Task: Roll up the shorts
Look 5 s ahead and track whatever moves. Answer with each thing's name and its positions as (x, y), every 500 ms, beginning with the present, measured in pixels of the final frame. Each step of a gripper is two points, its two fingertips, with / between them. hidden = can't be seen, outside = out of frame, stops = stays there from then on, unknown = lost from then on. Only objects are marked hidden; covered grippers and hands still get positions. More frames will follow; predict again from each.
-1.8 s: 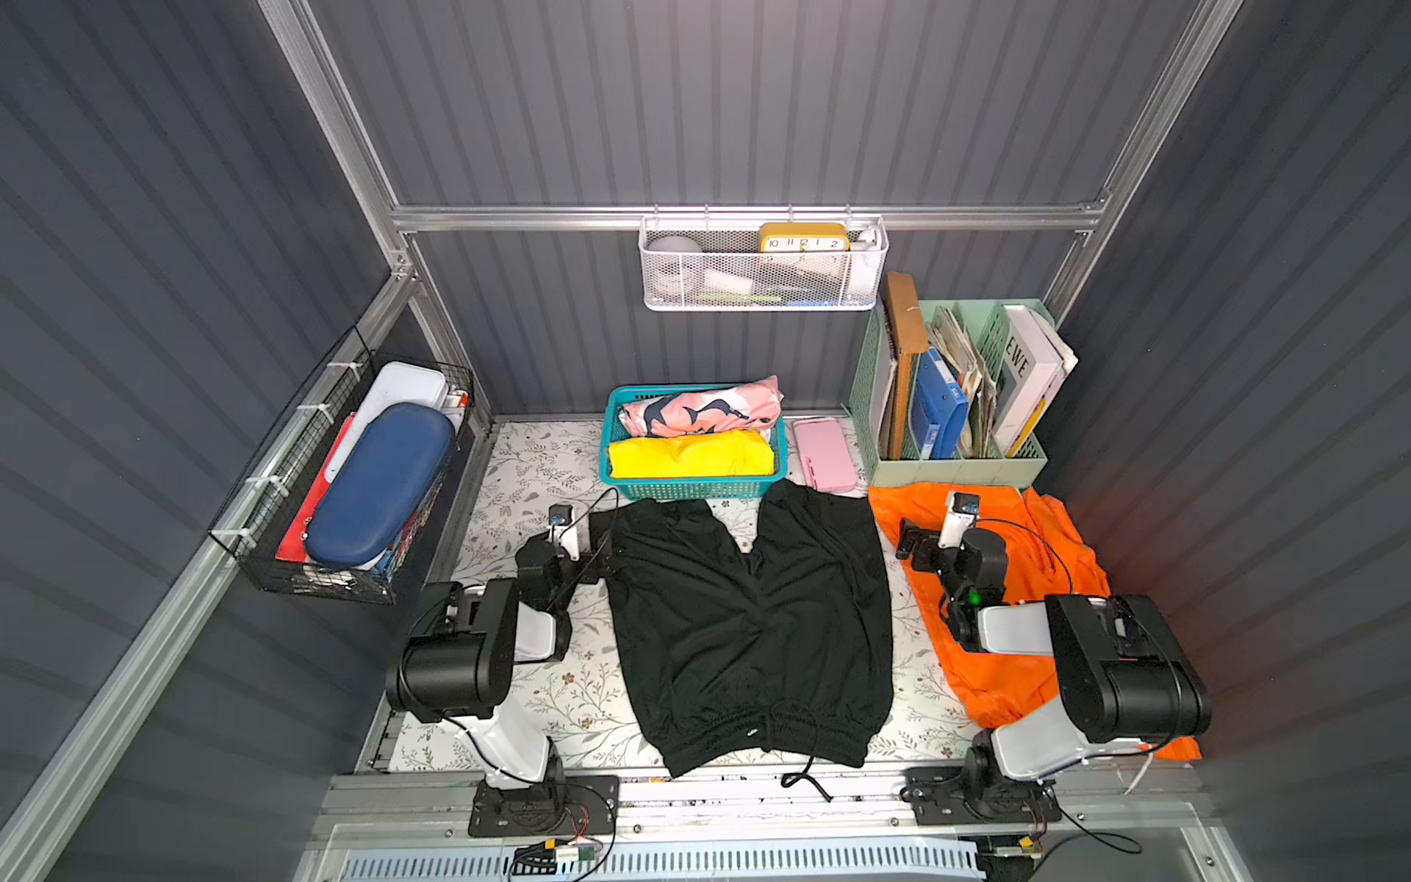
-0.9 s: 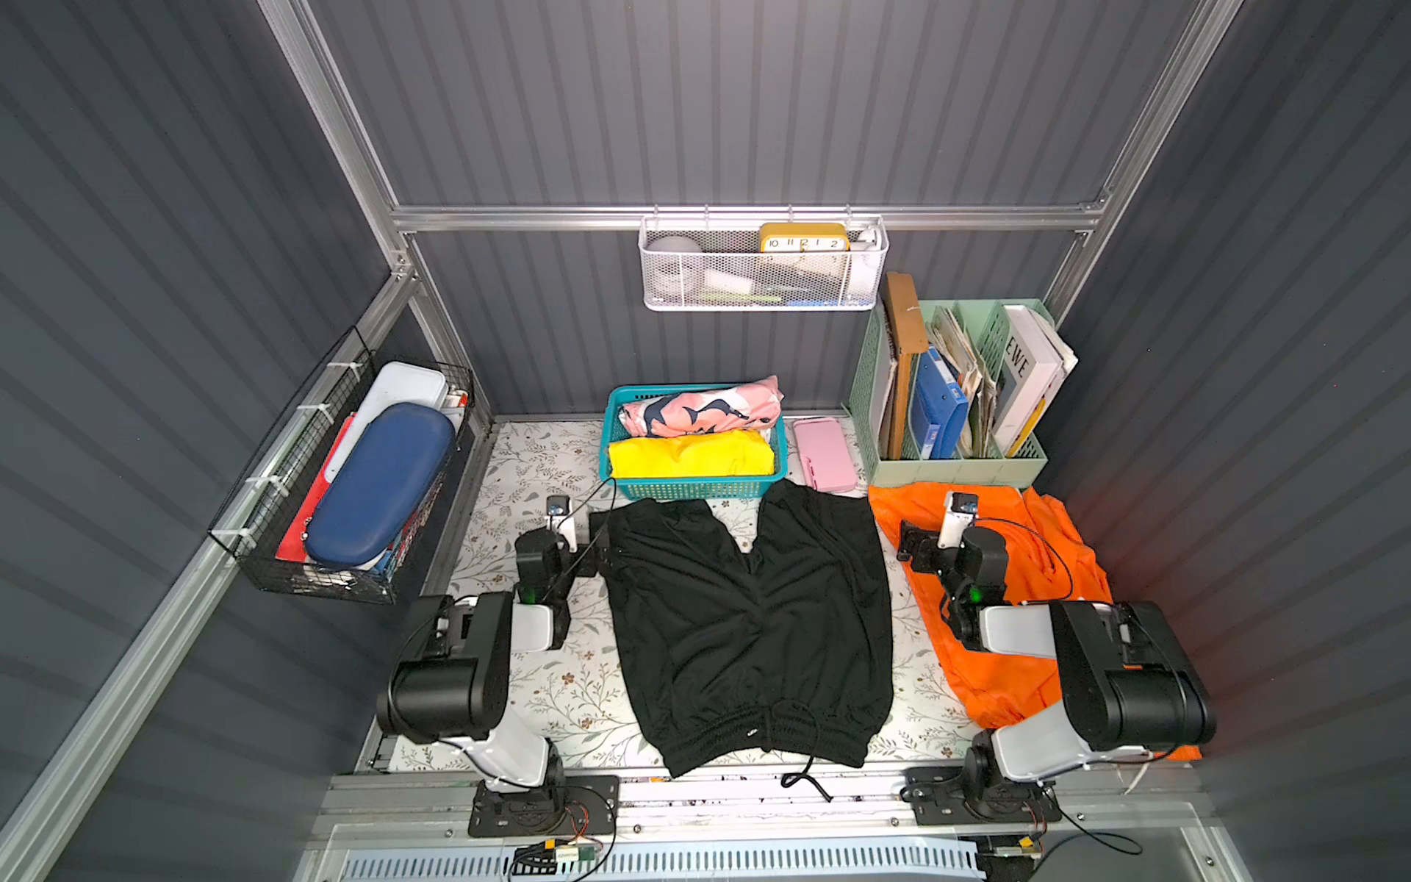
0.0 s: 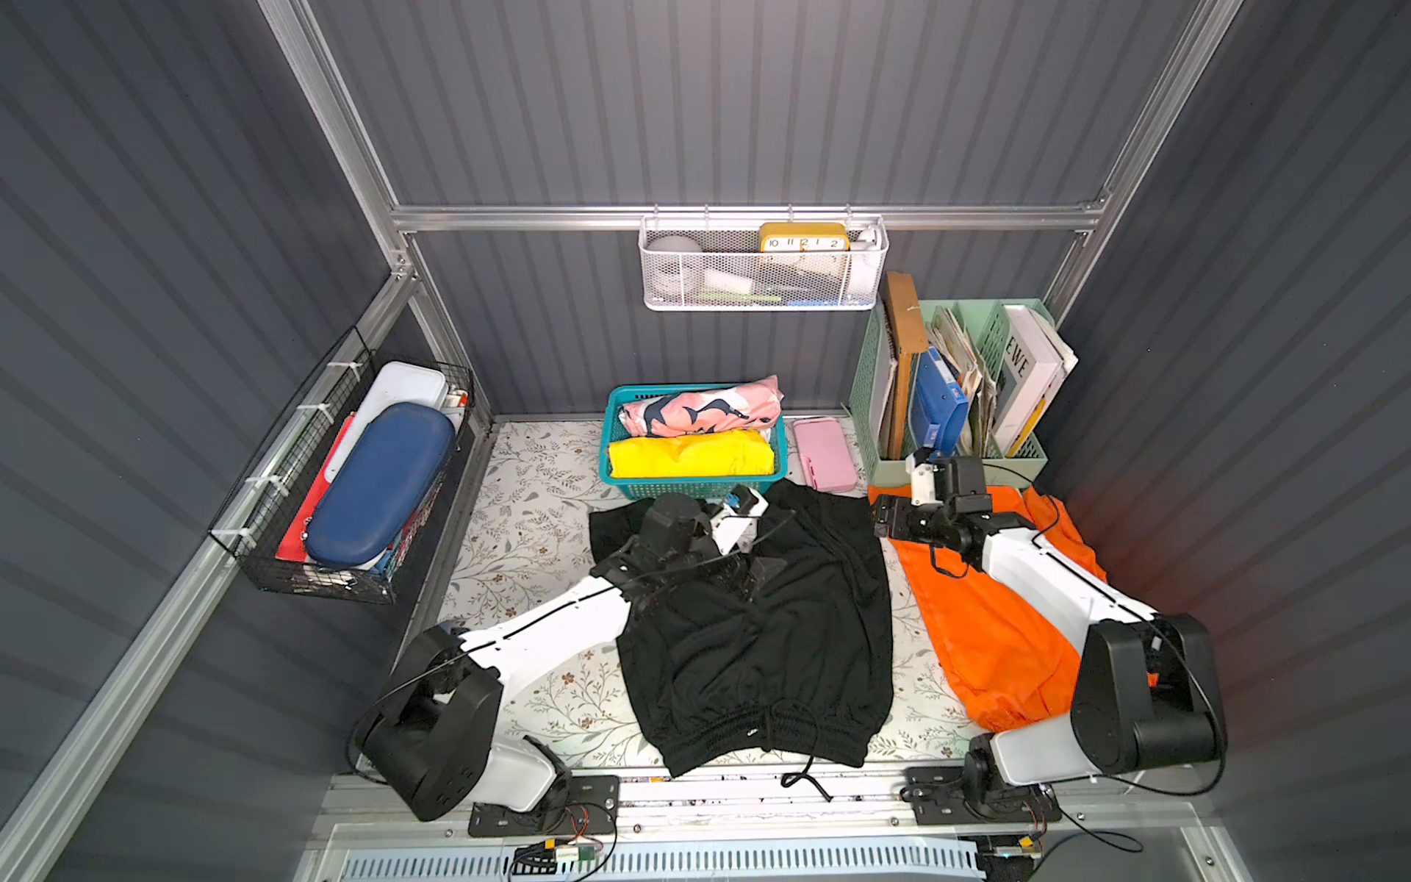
robot's left gripper: (747, 521)/(781, 562) (759, 588)/(779, 608) (735, 617)/(741, 621) (714, 600)/(739, 610) (786, 595)/(815, 634) (845, 667)/(872, 724) (839, 682)/(872, 736) (845, 682)/(873, 725) (858, 700)/(862, 707) (902, 693)/(905, 697) (863, 667)/(866, 672)
robot's right gripper: (867, 514)/(908, 517) (846, 534)/(886, 537) (845, 537)/(886, 540) (845, 541)/(886, 544) (848, 534)/(885, 539) (850, 536)/(886, 543) (844, 540)/(879, 547) (852, 543)/(887, 549) (866, 548)/(866, 548) (895, 512)/(895, 512) (814, 502)/(814, 502)

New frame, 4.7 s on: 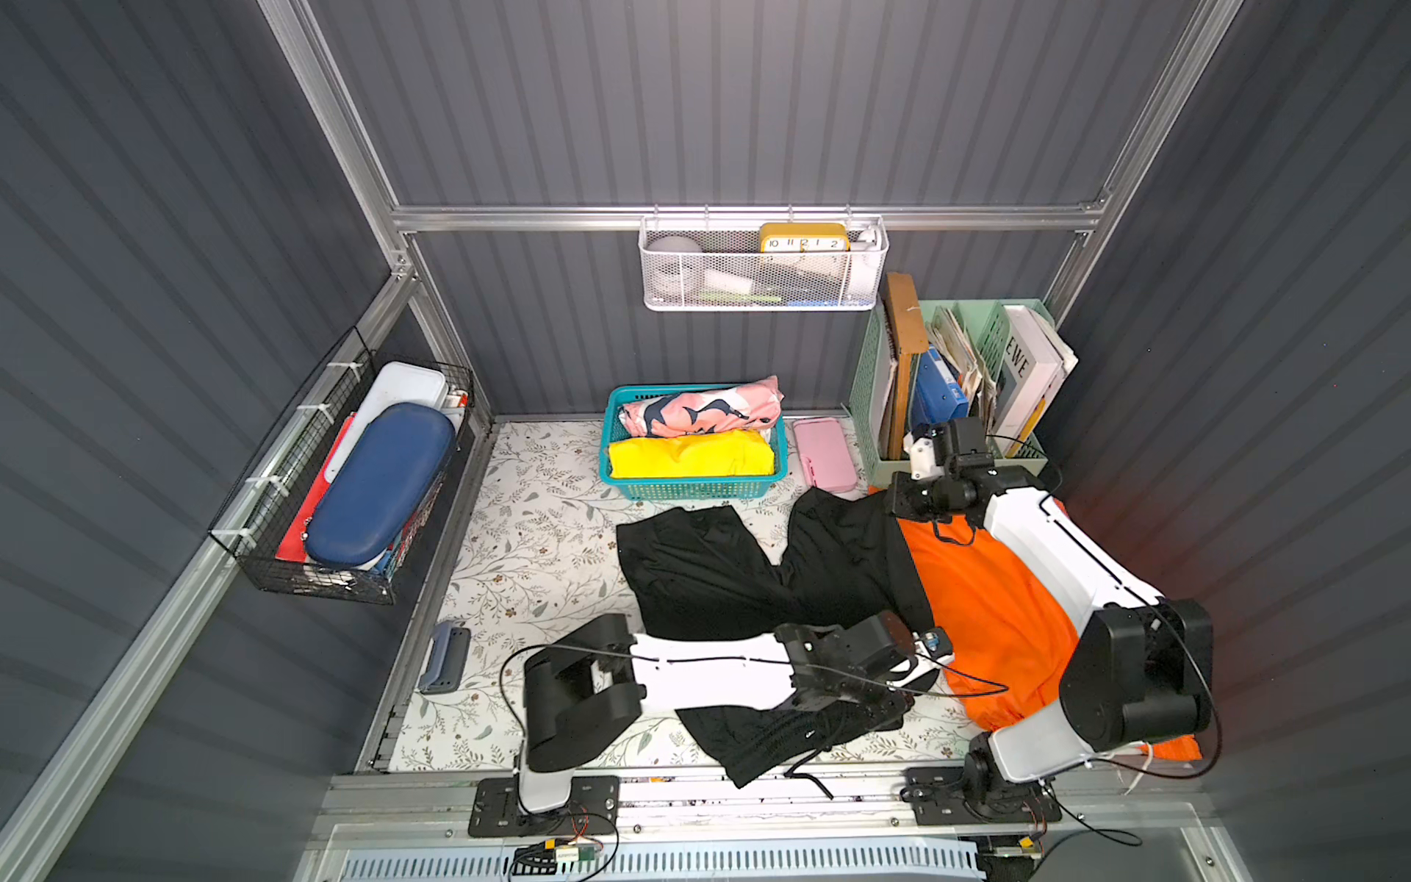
black drawstring shorts: (780, 628) (755, 623) (730, 618) (727, 616) (772, 615) (805, 614) (802, 613) (796, 613) stops
robot's left gripper: (907, 684)/(909, 689) (824, 669)/(828, 673) (748, 666)/(753, 669) (736, 670)/(740, 673) (773, 679)/(777, 682) (802, 662)/(806, 665) (781, 657)/(785, 661) (747, 656)/(756, 661) (710, 635)/(766, 660) (751, 595)/(767, 605) (798, 614)/(798, 614)
robot's right gripper: (885, 501)/(885, 501) (770, 510)/(770, 510) (719, 549)/(719, 549) (736, 566)/(736, 566) (796, 560)/(796, 560) (844, 555)/(845, 555) (806, 497)/(806, 497) (759, 506)/(759, 506) (736, 514)/(770, 506) (825, 526)/(829, 525) (829, 585)/(829, 585)

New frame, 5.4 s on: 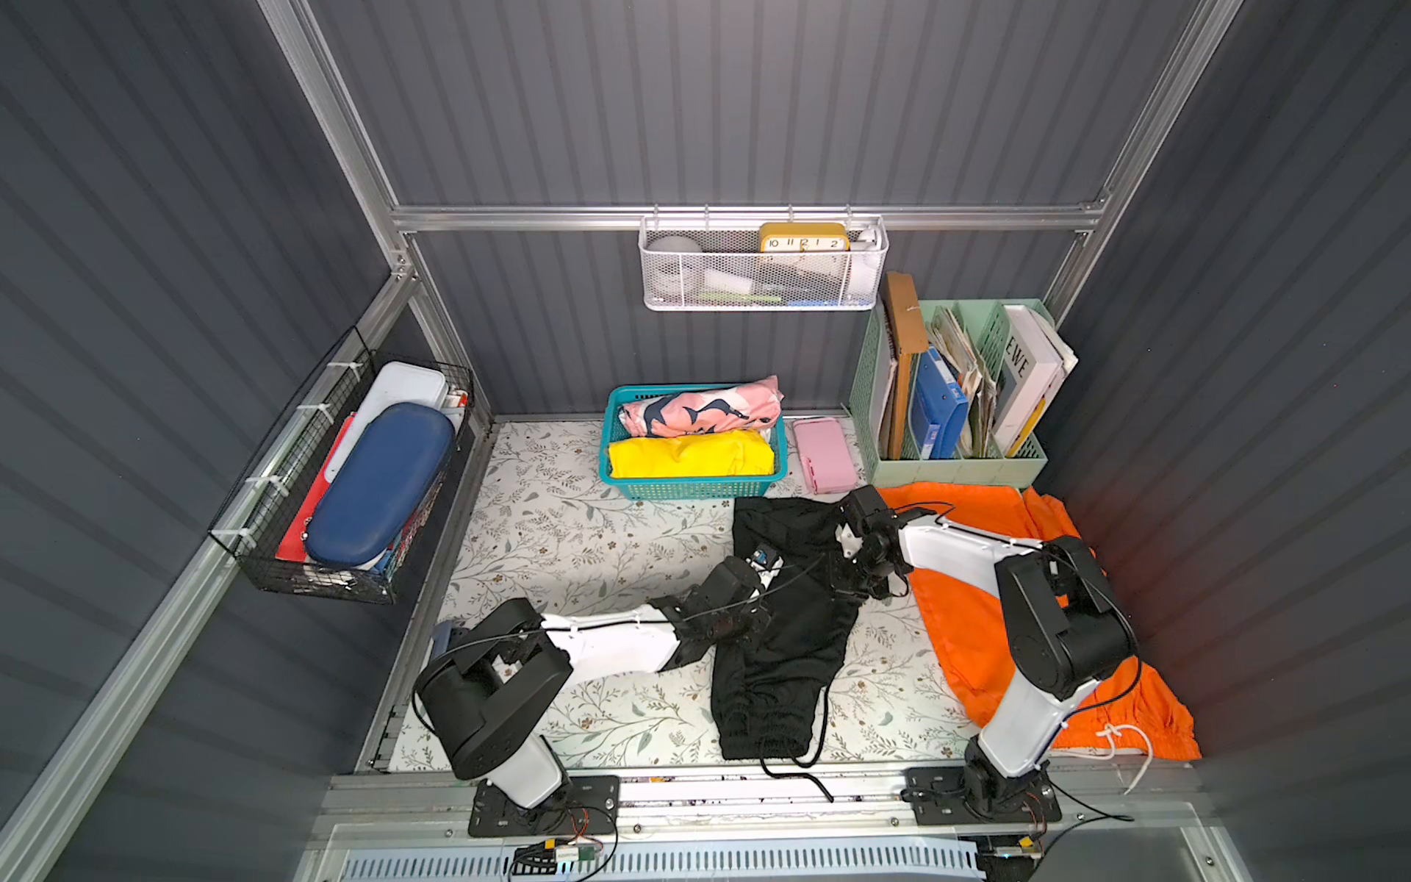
black drawstring shorts: (787, 620) (785, 620) (785, 620) (785, 620) (785, 620) (786, 612) (790, 598) stops
robot's left gripper: (766, 606)/(766, 606) (740, 619)/(740, 619) (723, 603)/(743, 613) (757, 602)/(761, 605) (757, 627)/(757, 627) (763, 619)/(763, 619) (769, 593)/(772, 594) (777, 580)/(792, 592) (762, 632)/(763, 633) (745, 655)/(746, 655) (743, 657)/(743, 657)
robot's right gripper: (833, 594)/(833, 594) (837, 571)/(837, 571) (832, 563)/(849, 565) (836, 622)/(876, 628) (821, 647)/(846, 655) (831, 621)/(832, 621) (825, 590)/(858, 598) (832, 626)/(872, 636) (816, 670)/(855, 688) (802, 662)/(839, 683) (785, 664)/(817, 687)

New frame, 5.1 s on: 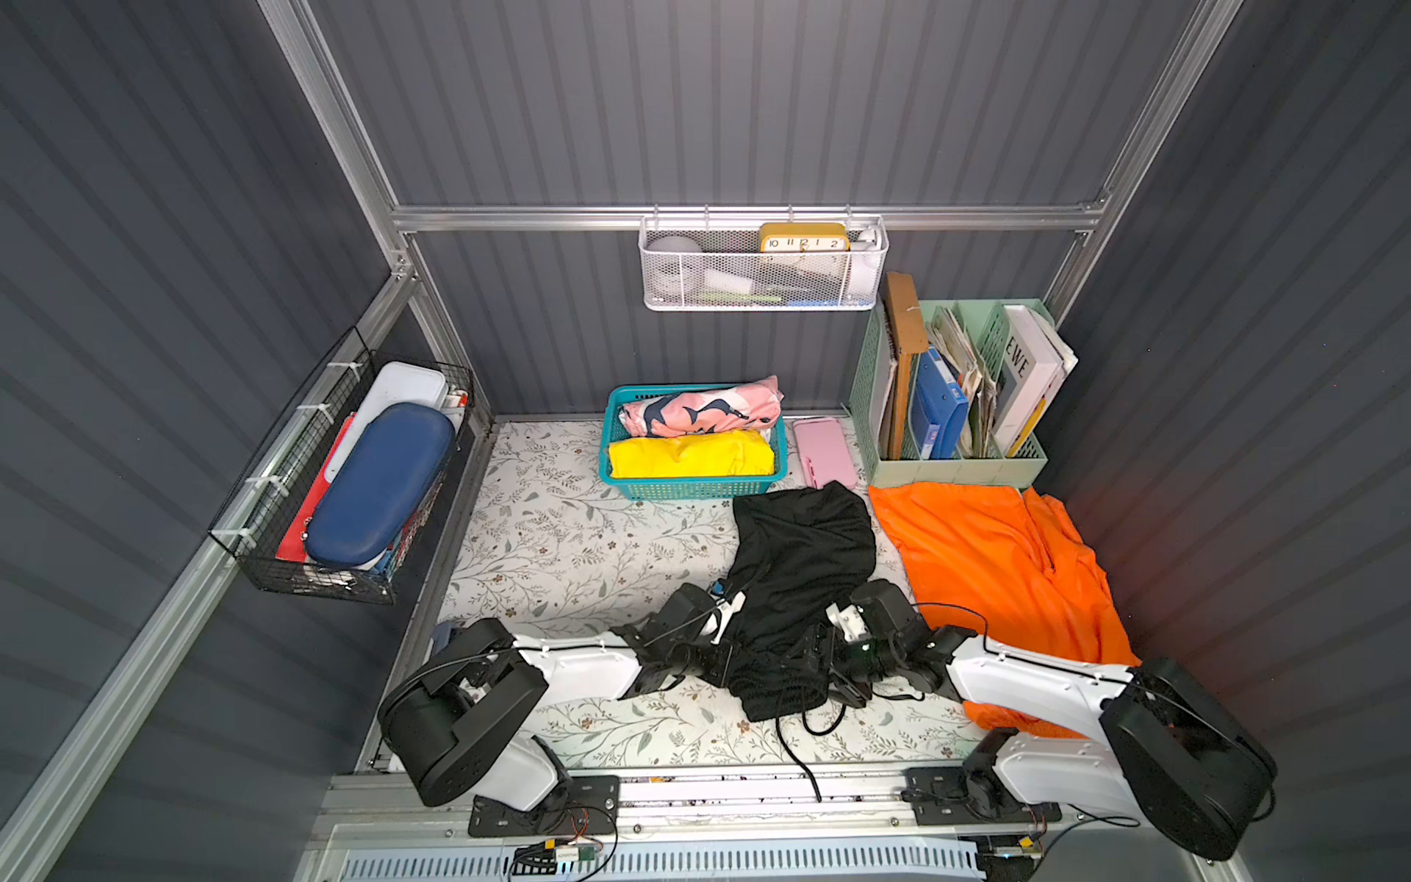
robot's left gripper: (743, 657)/(743, 657) (743, 655)/(744, 656) (740, 601)/(777, 637) (767, 625)/(795, 683) (776, 641)/(806, 698) (767, 635)/(799, 689) (781, 645)/(810, 701) (774, 646)/(799, 687) (785, 659)/(792, 671) (786, 660)/(788, 667) (793, 624)/(795, 630)
robot's right gripper: (785, 663)/(815, 687) (796, 671)/(808, 680) (794, 650)/(799, 654) (800, 642)/(804, 646) (802, 642)/(806, 646) (806, 645)/(810, 650) (806, 645)/(810, 649) (809, 647)/(813, 651) (809, 646)/(813, 650) (820, 619)/(846, 647) (833, 617)/(867, 637)

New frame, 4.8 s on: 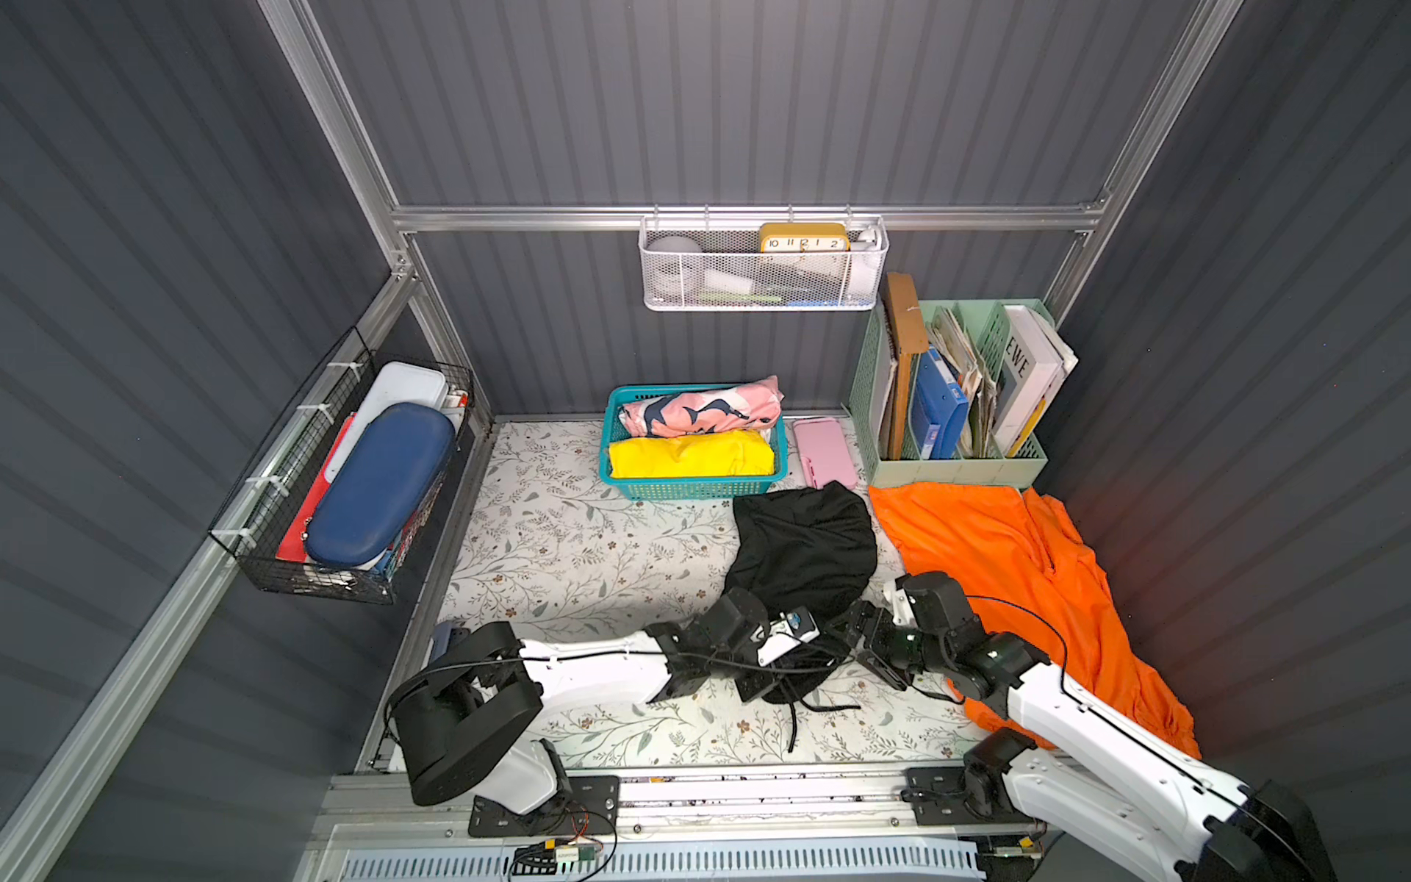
robot's left gripper: (787, 653)/(789, 659) (798, 619)/(800, 624) (797, 601)/(797, 605) (794, 601)/(795, 604) (793, 606)/(793, 609) (794, 594)/(795, 599) (793, 594)/(795, 601) (790, 582)/(797, 605) (781, 532)/(795, 575) (786, 562)/(799, 617) (809, 590)/(816, 652)
robot's right gripper: (827, 627)/(858, 654) (848, 620)/(884, 627) (855, 619)/(891, 598) (847, 633)/(873, 595) (838, 606)/(838, 606) (837, 598)/(837, 598) (834, 609)/(834, 609) (832, 597)/(832, 597) (820, 600)/(820, 600) stops

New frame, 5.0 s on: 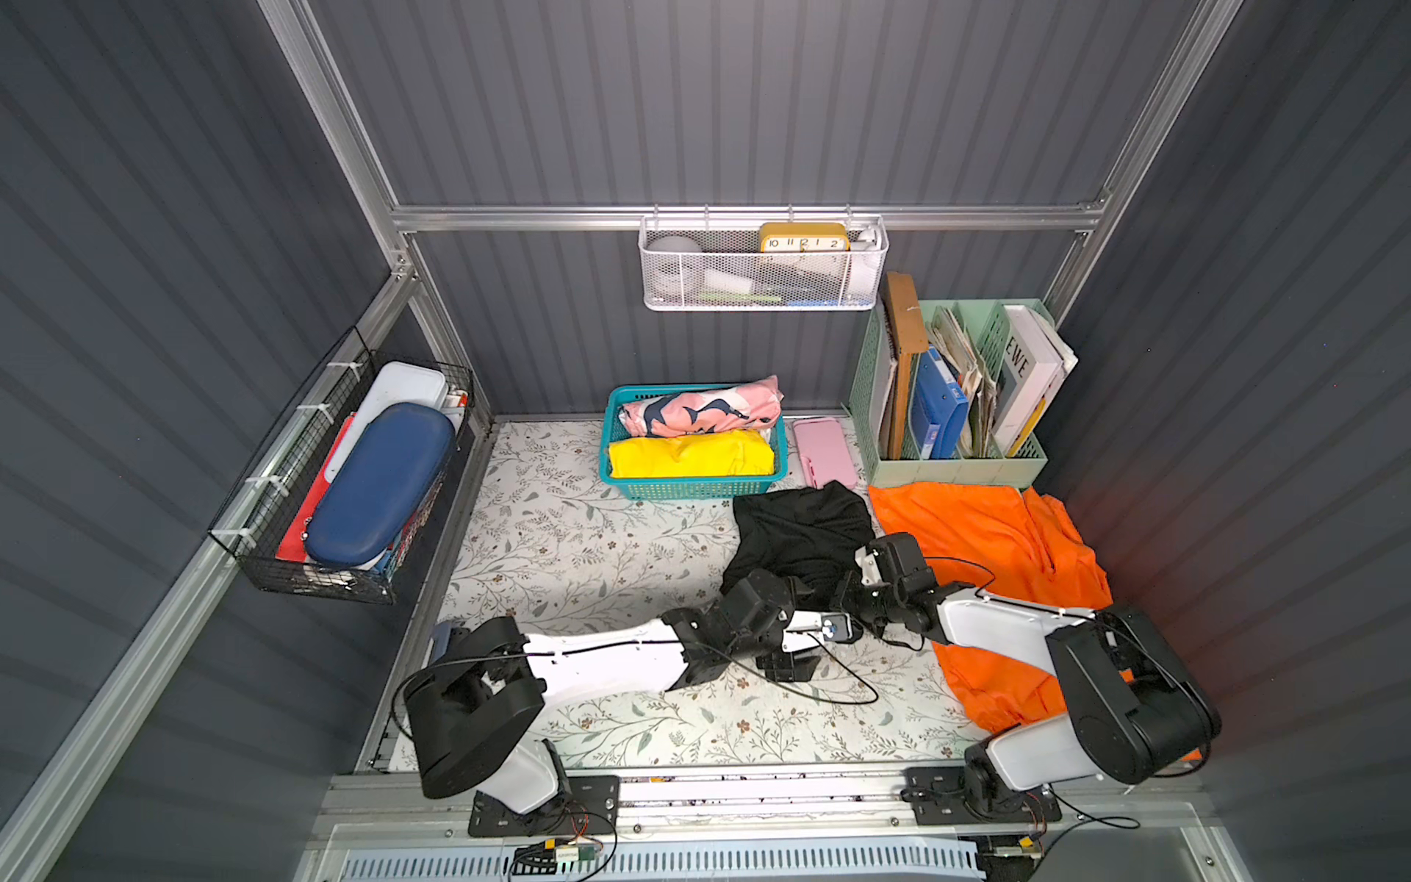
robot's left gripper: (809, 590)/(816, 652) (810, 601)/(813, 659) (786, 581)/(793, 636) (793, 602)/(795, 629) (789, 627)/(790, 640) (784, 631)/(786, 643) (772, 595)/(782, 643) (774, 554)/(788, 612) (776, 604)/(785, 664) (773, 605)/(780, 664) (762, 590)/(778, 650)
robot's right gripper: (822, 606)/(822, 606) (822, 606)/(822, 606) (823, 605)/(823, 605) (822, 604)/(824, 606) (833, 582)/(850, 593) (869, 561)/(890, 562) (874, 568)/(900, 559) (873, 575)/(901, 564) (872, 576)/(902, 565) (867, 586)/(895, 570) (860, 636)/(875, 595)

